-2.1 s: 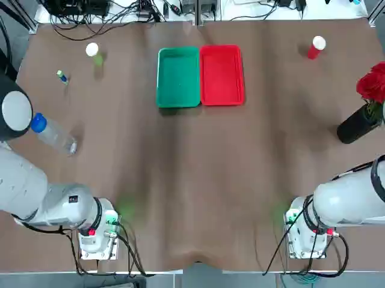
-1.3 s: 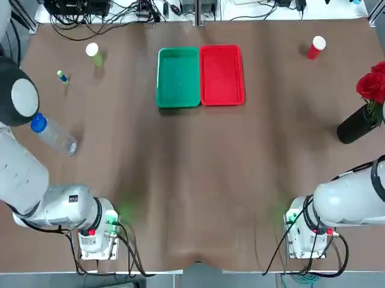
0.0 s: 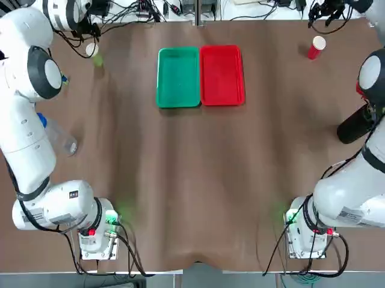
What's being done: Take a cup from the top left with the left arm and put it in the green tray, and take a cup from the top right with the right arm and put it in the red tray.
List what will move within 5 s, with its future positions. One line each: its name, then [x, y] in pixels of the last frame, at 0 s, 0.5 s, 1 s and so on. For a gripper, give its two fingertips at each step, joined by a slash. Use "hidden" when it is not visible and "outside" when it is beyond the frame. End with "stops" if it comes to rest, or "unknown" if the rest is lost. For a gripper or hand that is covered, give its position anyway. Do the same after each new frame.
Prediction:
green paper cup: [94, 54] [94, 54] [94, 54] [94, 54] [94, 54] [105, 53] [131, 49] [152, 46] [169, 63] [172, 72] [172, 74]
red paper cup: [316, 47] [316, 47] [316, 47] [316, 47] [316, 47] [316, 47] [315, 46] [313, 47] [302, 52] [285, 47] [257, 49]
left gripper: [82, 43]/[99, 40] [83, 44]/[100, 41] [85, 48]/[101, 46] [87, 51]/[101, 49] [87, 51]/[100, 49] [98, 49]/[110, 48] [125, 44]/[137, 43] [147, 40]/[159, 39] [164, 57]/[175, 57] [166, 68]/[178, 67] [164, 63]/[178, 59]
right gripper: [309, 28]/[327, 26] [303, 35]/[319, 34] [305, 36]/[321, 34] [305, 39]/[321, 37] [305, 43]/[320, 41] [306, 45]/[319, 44] [307, 44]/[319, 44] [308, 44]/[318, 44] [297, 46]/[308, 46] [281, 38]/[292, 38] [251, 42]/[262, 41]

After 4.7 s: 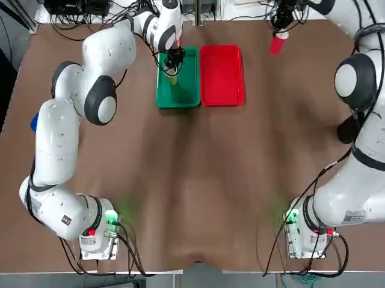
red paper cup: [279, 43] [242, 53] [212, 62] [224, 54] [225, 60] [224, 63] [223, 65] [223, 65] [220, 67] stops
left gripper: [166, 71]/[178, 70] [163, 58]/[178, 52] [154, 42]/[173, 33] [128, 28]/[148, 21] outside outside outside outside outside outside outside
right gripper: [274, 34]/[286, 33] [236, 47]/[247, 46] [205, 58]/[217, 56] [217, 50]/[229, 48] [219, 56]/[231, 54] [218, 61]/[230, 58] [217, 63]/[229, 61] [217, 64]/[229, 62] [213, 62]/[229, 63] [222, 50]/[238, 52] [237, 35]/[254, 35]

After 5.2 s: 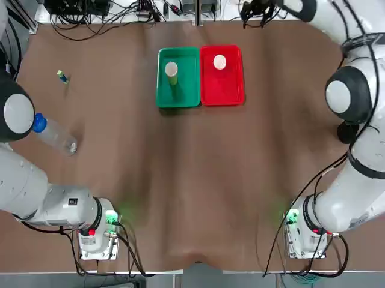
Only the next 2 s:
right gripper: [244, 28]/[262, 27] [268, 9]/[288, 7] outside outside outside

